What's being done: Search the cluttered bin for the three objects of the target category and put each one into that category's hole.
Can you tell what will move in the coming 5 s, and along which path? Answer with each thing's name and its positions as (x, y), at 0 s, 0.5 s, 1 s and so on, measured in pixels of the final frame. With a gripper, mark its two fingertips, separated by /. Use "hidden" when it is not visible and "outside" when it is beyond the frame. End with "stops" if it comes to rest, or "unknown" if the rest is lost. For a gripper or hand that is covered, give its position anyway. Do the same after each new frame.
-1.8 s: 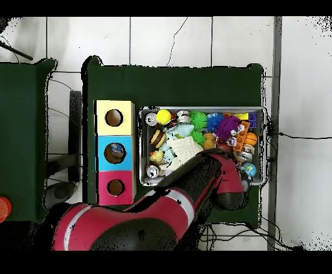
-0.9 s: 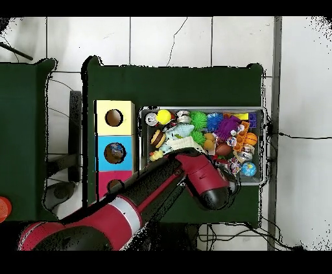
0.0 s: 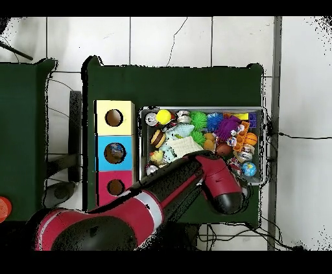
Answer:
robot gripper: (216, 166)/(230, 173) (215, 167)/(229, 173) (211, 167)/(225, 173) (207, 166)/(221, 173) (207, 166)/(222, 173) (209, 167)/(221, 173) (210, 168)/(219, 173) (206, 170)/(213, 174) (195, 174)/(203, 179) (189, 179)/(196, 183) (189, 180)/(197, 184)

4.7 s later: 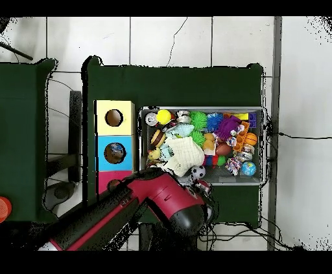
crumpled paper ball: hidden hidden hidden hidden hidden hidden hidden (133, 151) (123, 157) (114, 164) (115, 168)
robot gripper: (188, 179)/(196, 184) (190, 181)/(197, 185) (183, 187)/(190, 191) (173, 181)/(179, 185) (164, 167)/(171, 173) (157, 155)/(163, 161) (145, 147)/(151, 154) (132, 146)/(135, 154) (120, 152)/(122, 161) (112, 159)/(114, 168) (112, 163)/(114, 172)

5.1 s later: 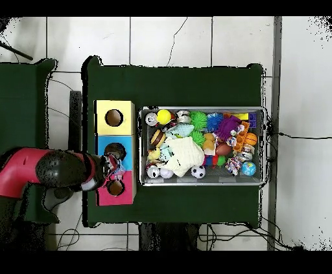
crumpled paper ball: (118, 169) (121, 170) (122, 170) (122, 170) (123, 170) (120, 166) (118, 163) (119, 160) (118, 150) stops
robot gripper: (115, 164)/(116, 173) (118, 164)/(119, 173) (119, 164)/(120, 173) (119, 164)/(120, 173) (120, 164)/(121, 173) (119, 160)/(121, 170) (118, 158)/(120, 169) (119, 156)/(122, 169) (130, 156)/(134, 170) (149, 160)/(157, 173) (177, 162)/(188, 173)

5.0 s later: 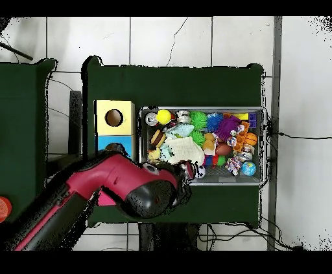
robot gripper: (176, 162)/(187, 173) (184, 166)/(197, 174) (187, 167)/(200, 167) (190, 167)/(203, 167) (185, 164)/(198, 162) (180, 163)/(193, 161) (179, 162)/(191, 161) (178, 159)/(183, 158) (177, 160)/(182, 159) (178, 166)/(182, 164) (189, 164)/(195, 162)

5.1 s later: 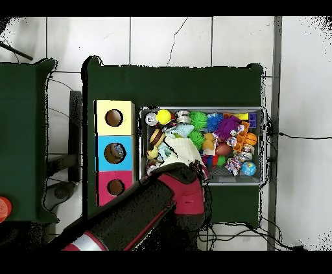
robot gripper: (191, 164)/(197, 162) (187, 161)/(199, 159) (184, 160)/(198, 158) (190, 156)/(203, 153) (198, 150)/(211, 147) (205, 142)/(218, 140) (204, 139)/(217, 137) (208, 140)/(221, 138) (216, 141)/(229, 139) (218, 141)/(231, 139) (209, 137)/(222, 134)

